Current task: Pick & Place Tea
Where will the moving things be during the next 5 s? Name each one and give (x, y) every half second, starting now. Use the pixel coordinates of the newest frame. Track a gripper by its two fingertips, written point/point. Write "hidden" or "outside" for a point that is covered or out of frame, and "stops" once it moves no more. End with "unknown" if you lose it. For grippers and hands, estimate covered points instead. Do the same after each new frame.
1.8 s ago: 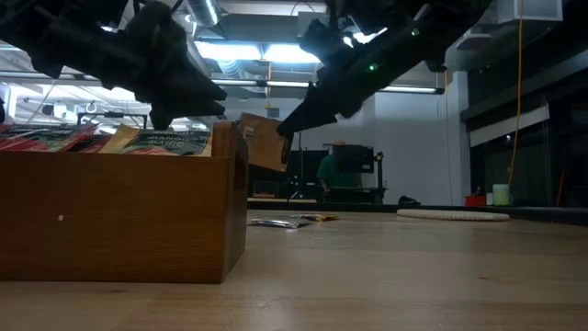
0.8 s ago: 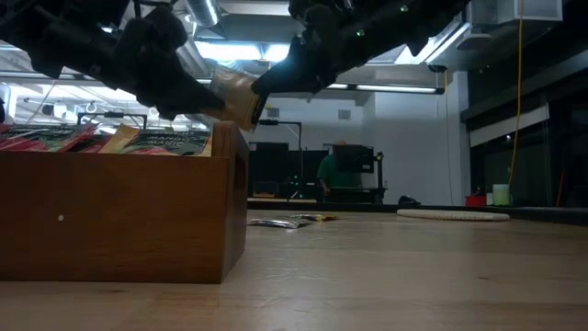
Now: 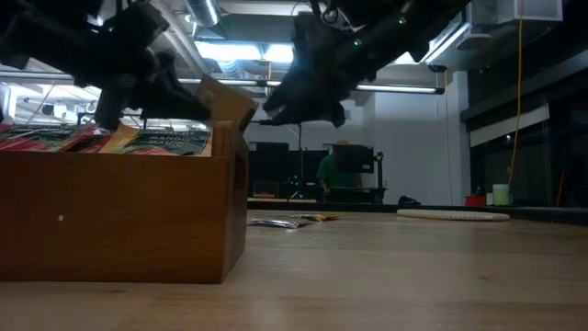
tan tea packet: (226, 105) (217, 92) (222, 67) (237, 52) (237, 68) (243, 94) (258, 132) (244, 111) (222, 82) (224, 80) (231, 92)
robot's left gripper: (212, 116)/(212, 116) (203, 94)/(203, 95) (210, 68)/(210, 70) (224, 54)/(224, 55) (225, 58)/(225, 62) (220, 114)/(221, 115) (224, 127)/(225, 124) (241, 100)/(241, 82) (245, 90)/(245, 73) (248, 79)/(247, 64) (259, 85)/(258, 73)
robot's right gripper: (265, 111)/(274, 124) (249, 53)/(254, 85) (252, 57)/(258, 88) (251, 52)/(254, 73) (253, 62)/(253, 63) (262, 92)/(262, 93) (285, 129)/(285, 129) (270, 110)/(270, 110) (255, 82)/(255, 82) (254, 79)/(254, 79) (261, 94)/(261, 94)

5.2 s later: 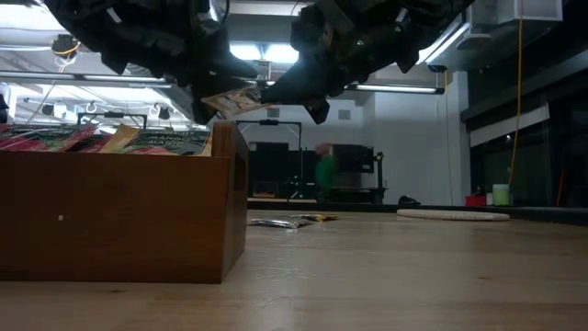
tan tea packet: (235, 100) (235, 106) (235, 111) (145, 88) (56, 65) (2, 79) (1, 125) hidden hidden hidden hidden
robot's left gripper: (257, 87)/(257, 75) (253, 97)/(253, 88) (248, 90)/(248, 90) (189, 34)/(189, 34) outside outside outside (3, 90)/outside (3, 123)/outside outside (4, 135)/outside
robot's right gripper: (264, 100)/(264, 100) (264, 100)/(264, 100) (271, 112)/(271, 114) (281, 124)/(285, 136) (280, 127)/(284, 137) (275, 122)/(280, 132) (272, 118)/(276, 128) (268, 112)/(272, 122) stops

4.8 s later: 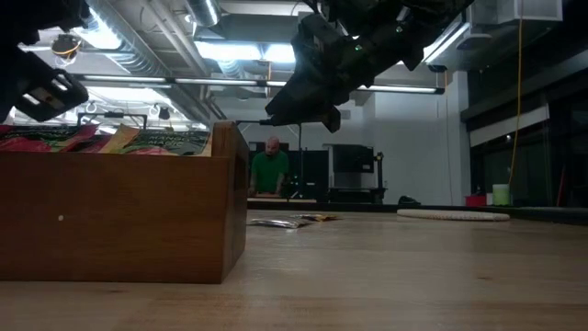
tan tea packet: hidden hidden hidden hidden (2, 74) (2, 79) (6, 95) hidden hidden hidden hidden

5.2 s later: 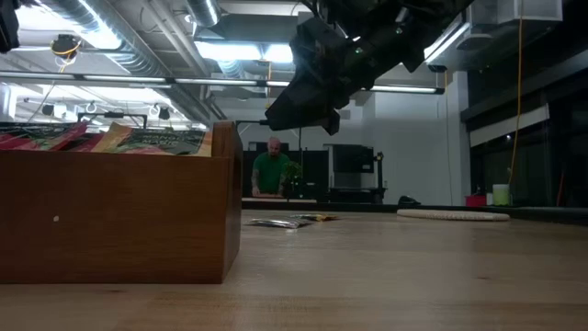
tan tea packet: hidden hidden hidden hidden hidden hidden hidden hidden (69, 151) (185, 161) (265, 169)
wooden tea box: (117, 212) (108, 212) (108, 212) (108, 212) (108, 212) (108, 212) (108, 212) (142, 212) (193, 211) (281, 212) (355, 213)
robot's left gripper: outside outside outside outside outside outside outside outside outside (101, 224)/(101, 224) (200, 188)/(200, 188)
robot's right gripper: (268, 117)/(271, 127) (266, 114)/(270, 125) (266, 115)/(270, 125) (266, 115)/(270, 125) (266, 115)/(270, 125) (249, 73)/(251, 88) (260, 73)/(259, 86) (338, 155)/(337, 160) (391, 185)/(390, 189) (496, 159)/(493, 164) (442, 106)/(439, 114)

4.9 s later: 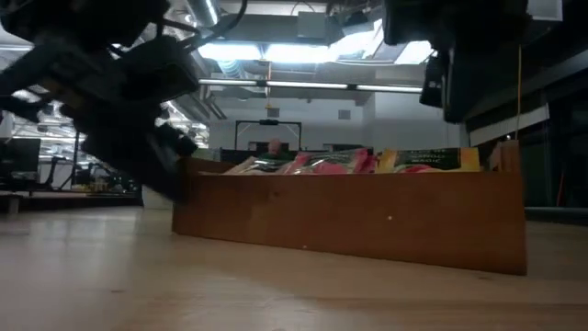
tan tea packet: (259, 168) (287, 172) (283, 171) (280, 174) (281, 176) (281, 176) (281, 176) (306, 176) (351, 176) (402, 175) (402, 175)
wooden tea box: (351, 213) (372, 213) (367, 213) (356, 208) (352, 204) (352, 204) (352, 204) (385, 206) (439, 211) (473, 219) (473, 219)
robot's left gripper: (175, 201)/(175, 201) (227, 167)/(227, 167) outside outside (182, 65)/(182, 65) (228, 194)/(228, 194) (235, 198)/(235, 198) (254, 193)/(254, 193) (322, 188)/(322, 188) (311, 166)/(311, 166) (293, 181)/(293, 182)
robot's right gripper: (458, 120)/(455, 127) (385, 39)/(381, 52) (371, 158)/(366, 169) (406, 220)/(404, 220) (407, 177)/(408, 175) (453, 85)/(454, 85) (435, 182)/(435, 181) (423, 202)/(423, 202) (454, 203)/(454, 203) (447, 181)/(448, 181) (443, 176)/(446, 174)

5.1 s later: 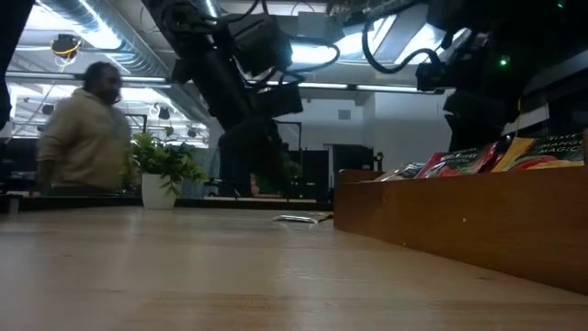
shiny foil tea packet: (300, 219) (301, 219) (301, 219) (294, 216) (281, 195) (271, 151) (276, 15) (298, 0) (300, 0) (300, 0) (307, 1)
robot's left gripper: (291, 187)/(291, 189) (293, 196)/(287, 206) (296, 213)/(290, 224) (276, 232)/(272, 233) (271, 235)/(271, 236) (258, 162)/(258, 162) (264, 12)/(264, 12) outside outside stops
robot's right gripper: (447, 177)/(451, 174) (445, 179)/(453, 173) (449, 182)/(457, 178) (452, 183)/(460, 180) (453, 184)/(460, 180) (433, 137)/(439, 137) (367, 30)/(362, 30) outside outside outside outside

